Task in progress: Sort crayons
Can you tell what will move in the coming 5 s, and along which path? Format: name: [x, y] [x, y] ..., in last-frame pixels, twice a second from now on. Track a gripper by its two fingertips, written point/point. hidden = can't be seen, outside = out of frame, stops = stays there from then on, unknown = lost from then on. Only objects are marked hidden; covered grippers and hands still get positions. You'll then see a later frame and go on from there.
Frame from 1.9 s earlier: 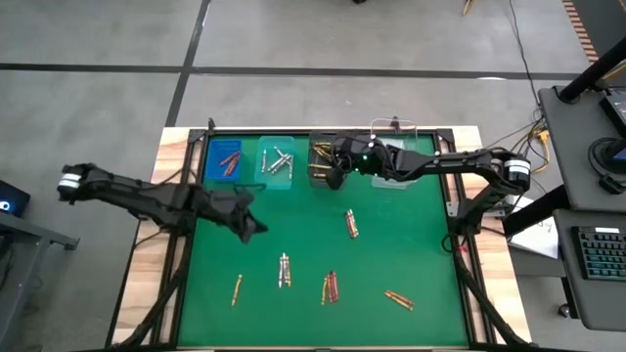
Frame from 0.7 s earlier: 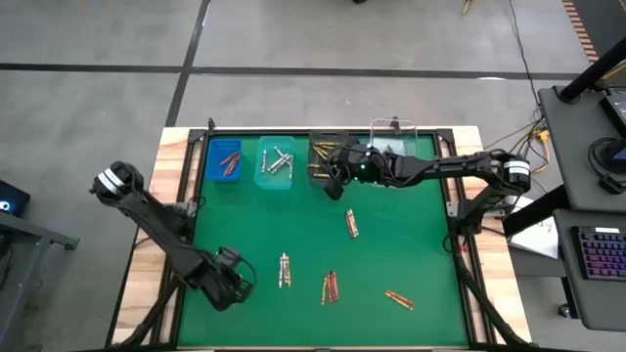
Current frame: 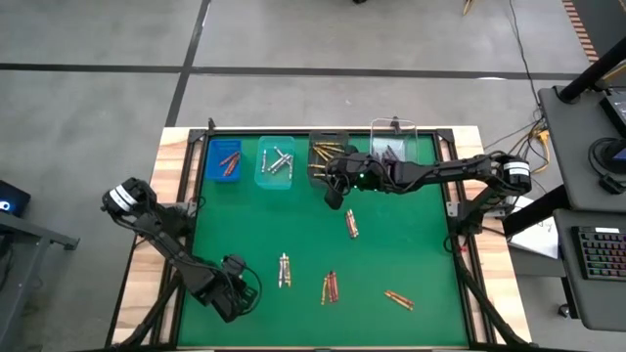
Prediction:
gold crayon: hidden hidden [250, 263] [271, 226] [282, 200] [292, 194] [302, 188] [317, 163] [322, 155] stops
robot's left gripper: [235, 284]/[240, 287] [237, 284]/[237, 284] [253, 263]/[253, 263] [287, 217]/[287, 217] [294, 198]/[294, 198] [296, 190]/[296, 190] [294, 183]/[295, 188] [276, 165]/[279, 173] [277, 168]/[280, 175] [277, 178]/[280, 185] [282, 205]/[282, 212]
robot's right gripper: [318, 176]/[320, 172] [318, 178]/[319, 174] [319, 196]/[320, 192] [310, 210]/[311, 206] [302, 202]/[304, 191] [291, 191]/[293, 181] [292, 185]/[292, 184] [316, 147]/[316, 147] [327, 141]/[330, 138] [321, 147]/[325, 141] [316, 173]/[318, 168]

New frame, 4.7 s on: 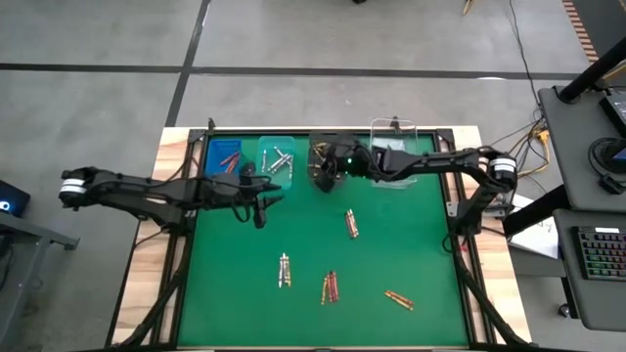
silver crayon: [349, 225] hidden hidden hidden [349, 225] [350, 225] [350, 225] hidden [314, 212] stops
robot's left gripper: [282, 189]/[284, 196] [277, 208]/[279, 214] [280, 206]/[281, 212] [286, 192]/[287, 200] [286, 187]/[288, 194] [287, 186]/[288, 194] [287, 188]/[288, 195] [291, 203]/[290, 211] [290, 207]/[288, 216] [294, 196]/[293, 206] [306, 201]/[305, 210]
robot's right gripper: [315, 159]/[319, 153] [323, 183]/[325, 178] [346, 212]/[349, 208] [353, 222]/[357, 218] [353, 222]/[358, 219] [353, 222]/[357, 219] [354, 222]/[356, 220] [349, 207]/[349, 207] [310, 207]/[310, 207] [304, 209]/[304, 209] [304, 209]/[304, 209]

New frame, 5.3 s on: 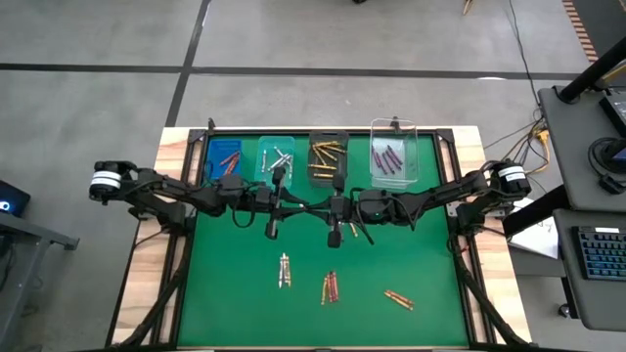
silver crayon: [314, 211] [310, 201] [292, 179] [278, 162] stops
robot's left gripper: [308, 204]/[308, 207] [307, 197]/[307, 197] [284, 149]/[284, 149] [280, 142]/[280, 142] [278, 139]/[278, 140] [278, 138]/[280, 141] [286, 150]/[287, 154] [282, 168]/[283, 172] stops
robot's right gripper: [304, 209]/[304, 209] [307, 204]/[308, 196] [310, 199]/[313, 190] [311, 199]/[313, 191] [311, 200]/[314, 191] [311, 200]/[314, 191] [323, 204]/[327, 198] [329, 218]/[334, 213] [343, 223]/[349, 218] [347, 225]/[352, 221] [351, 222]/[352, 222]

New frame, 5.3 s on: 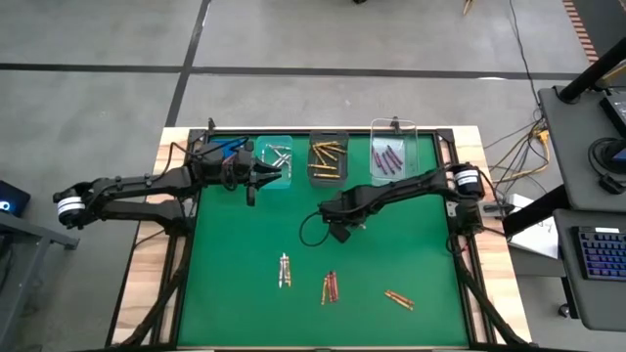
gold crayon: [355, 220] [346, 199] [337, 178] [329, 156] stops
robot's left gripper: [281, 171]/[281, 175] [280, 170]/[281, 174] [275, 165]/[275, 170] stops
robot's right gripper: [354, 219]/[354, 219] [341, 194]/[341, 194] [323, 148]/[323, 148] [326, 153]/[326, 153] [325, 154]/[327, 152] [320, 152]/[325, 148] [328, 184]/[331, 180] [344, 224]/[347, 219] [337, 221]/[342, 217] [336, 226]/[341, 221] [338, 230]/[342, 226]

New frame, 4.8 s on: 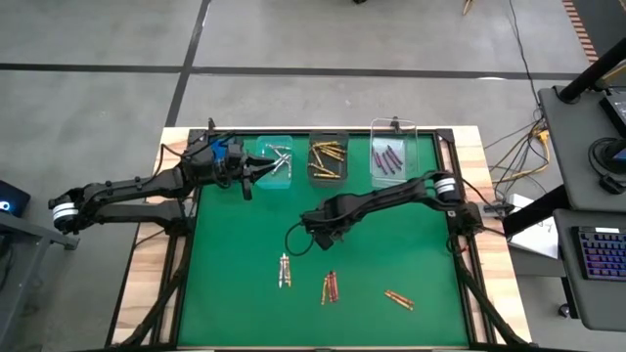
purple crayon: [339, 228] [339, 228] hidden hidden hidden hidden hidden [398, 150] stops
robot's left gripper: [274, 161]/[275, 165] [274, 162]/[275, 165] [274, 162]/[275, 166] [274, 163]/[275, 166] [274, 161]/[275, 165] [274, 161]/[275, 165] [274, 161]/[275, 164] [274, 161]/[275, 164] [274, 162]/[275, 165] [279, 185]/[279, 187] [278, 238]/[278, 239]
robot's right gripper: [338, 229]/[342, 225] [338, 231]/[340, 228] [334, 229]/[334, 229] [331, 205]/[331, 205] [369, 143]/[369, 143] [398, 142]/[398, 142] [396, 145]/[397, 145] [393, 146]/[398, 144] [388, 141]/[393, 139] [366, 160]/[369, 156] [357, 211]/[359, 207]

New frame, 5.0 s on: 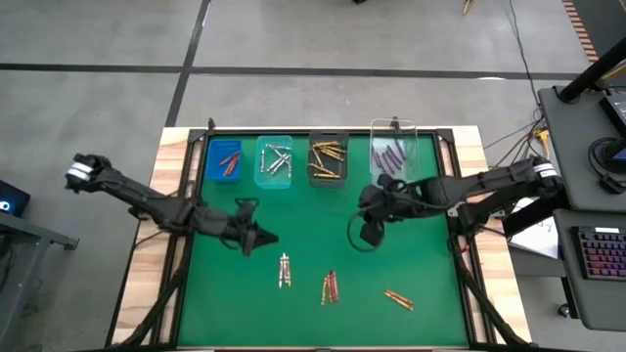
silver crayon: [281, 273] [281, 273] [281, 273] [281, 273] [281, 273] [281, 273] hidden hidden hidden hidden [275, 160]
robot's left gripper: [278, 238]/[278, 239] [276, 265]/[277, 266] [274, 273]/[276, 274] [276, 270]/[281, 273] [276, 267]/[282, 272] [274, 266]/[279, 270] [272, 265]/[273, 266] [264, 256]/[264, 256] [258, 201]/[258, 201] [269, 150]/[269, 150] [272, 151]/[272, 151]

